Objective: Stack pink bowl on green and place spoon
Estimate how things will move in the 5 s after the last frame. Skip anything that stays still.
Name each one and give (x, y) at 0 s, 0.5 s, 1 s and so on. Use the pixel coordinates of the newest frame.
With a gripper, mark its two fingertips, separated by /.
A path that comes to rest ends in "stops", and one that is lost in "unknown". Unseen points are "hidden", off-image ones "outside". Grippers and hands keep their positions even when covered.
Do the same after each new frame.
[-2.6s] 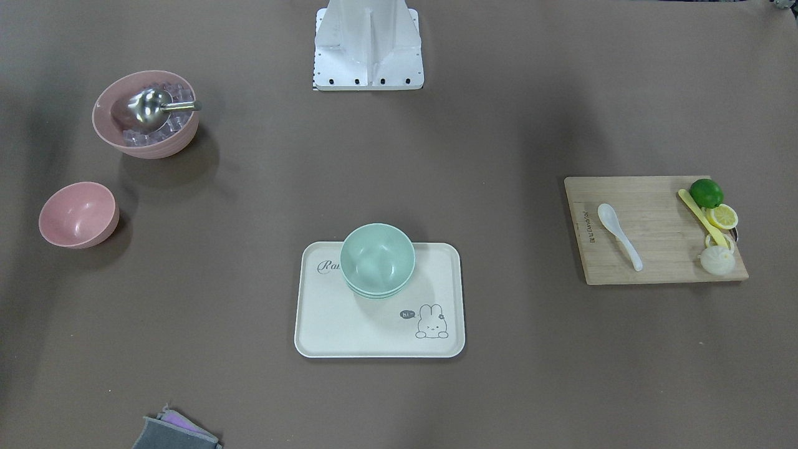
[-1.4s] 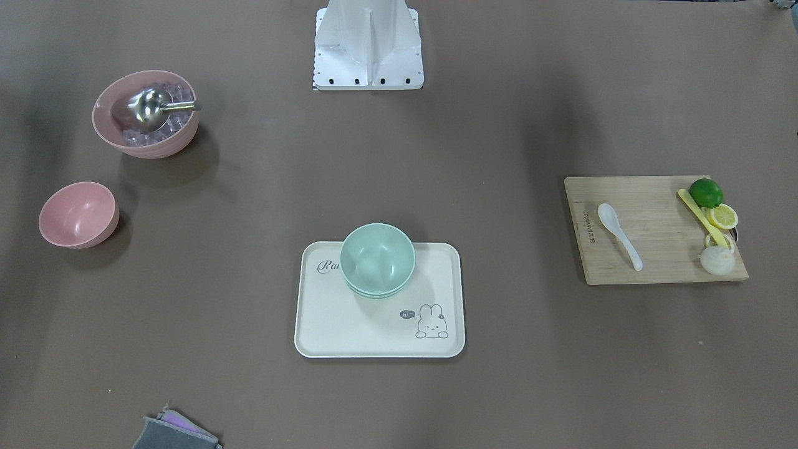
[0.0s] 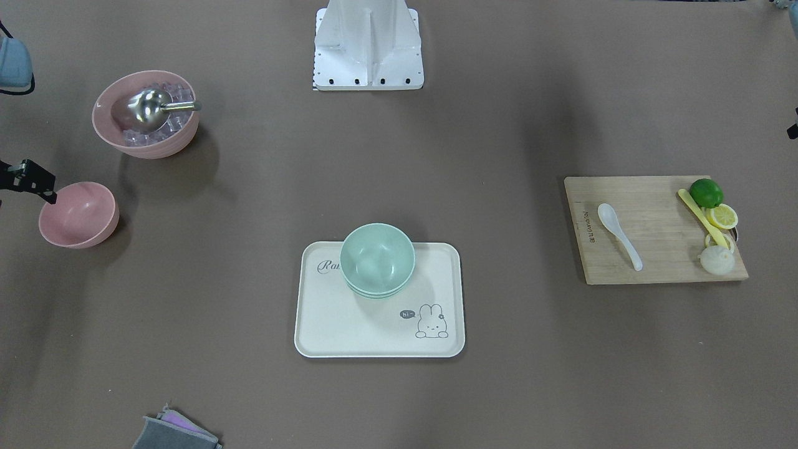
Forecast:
small pink bowl: (79, 215) (79, 215) (80, 215) (155, 223) (248, 233) (341, 244) (384, 248) (390, 251) (385, 253) stops
white spoon: (618, 234) (618, 234) (618, 234) (618, 234) (618, 234) (618, 234) (618, 234) (618, 234) (618, 234) (618, 234) (590, 236)
robot's left gripper: outside/(790, 135) outside/(790, 135) outside/(790, 135) outside/(788, 138) (750, 174)/(708, 174) (686, 200)/(645, 206) (678, 211)/(637, 220) (657, 223)/(619, 234) (639, 230)/(606, 241) (622, 238)/(614, 241) (596, 240)/(588, 242)
robot's right gripper: (57, 205)/(6, 212) (68, 217)/(26, 223) (61, 225)/(47, 227) (85, 235)/(82, 236) (195, 243)/(193, 243) (311, 243)/(309, 242) (358, 245)/(355, 245) (362, 245)/(360, 245) (367, 242)/(341, 239) (301, 235)/(255, 230) (159, 240)/(111, 239)

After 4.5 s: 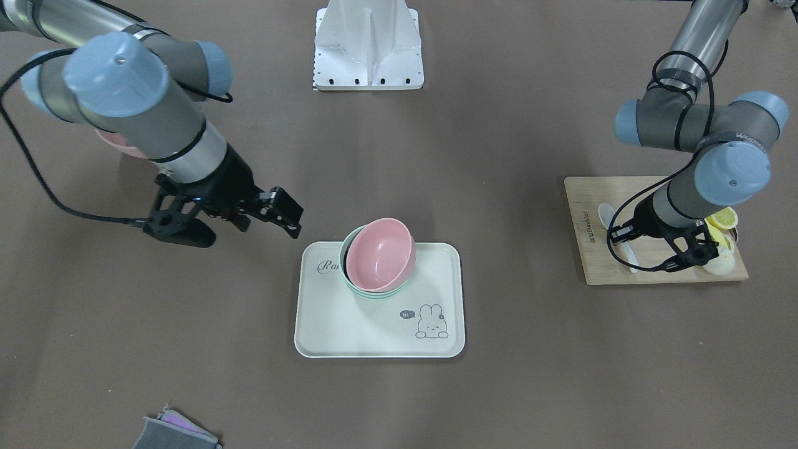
white spoon: (618, 234) (589, 236) (528, 242) (465, 249) (409, 256) (393, 265) (370, 256) (365, 252) stops
robot's left gripper: (622, 238)/(614, 241) (595, 240)/(587, 242) (568, 238)/(559, 240) (501, 239)/(492, 241) (408, 260)/(397, 260) (397, 272)/(386, 272) (404, 276)/(383, 276) (425, 266)/(373, 262) (577, 230)/(526, 224) (780, 211)/(723, 201) outside/(789, 176)
robot's right gripper: (297, 235)/(250, 230) (155, 240)/(107, 239) (103, 235)/(53, 237) (73, 233)/(21, 237) (55, 230)/(3, 235) (55, 229)/(2, 234) (55, 229)/(2, 234) (56, 229)/(3, 234) (33, 233)/outside outside outside

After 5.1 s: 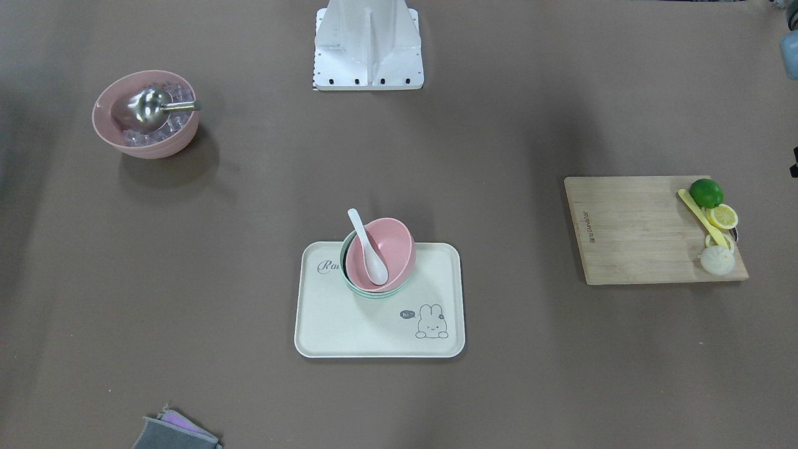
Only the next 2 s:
robot's left gripper: outside/(792, 174) outside stops

